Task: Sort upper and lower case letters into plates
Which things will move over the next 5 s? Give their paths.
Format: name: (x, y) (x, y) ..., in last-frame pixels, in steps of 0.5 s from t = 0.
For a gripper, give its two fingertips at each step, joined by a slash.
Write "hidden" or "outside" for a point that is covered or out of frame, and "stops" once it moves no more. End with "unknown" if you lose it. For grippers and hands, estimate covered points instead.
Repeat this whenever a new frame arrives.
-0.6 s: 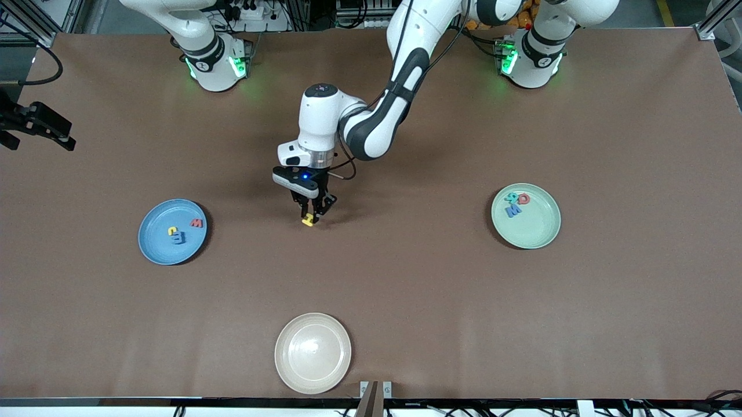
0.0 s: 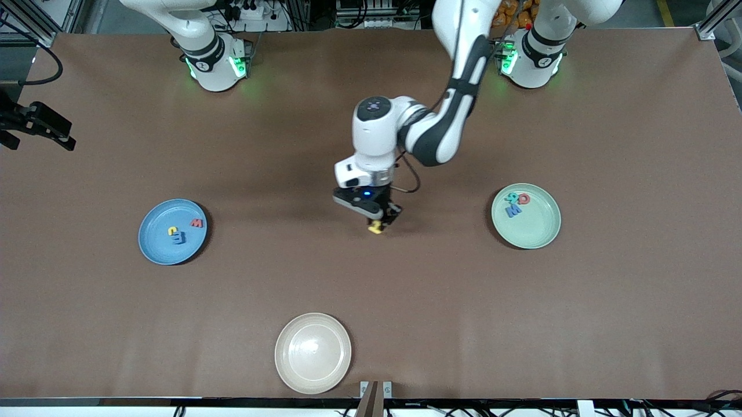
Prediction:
yellow letter H: (376, 227) hidden hidden hidden hidden hidden (534, 219) stops
robot's left gripper: (373, 223)/(384, 228) (474, 205)/(486, 211) (527, 206)/(539, 211) (544, 216)/(555, 221) (533, 216)/(560, 226) (552, 221)/(588, 226) (581, 213)/(624, 215) (618, 193)/(665, 194) (624, 175)/(671, 174) (621, 169)/(668, 169) (610, 165)/(656, 162)

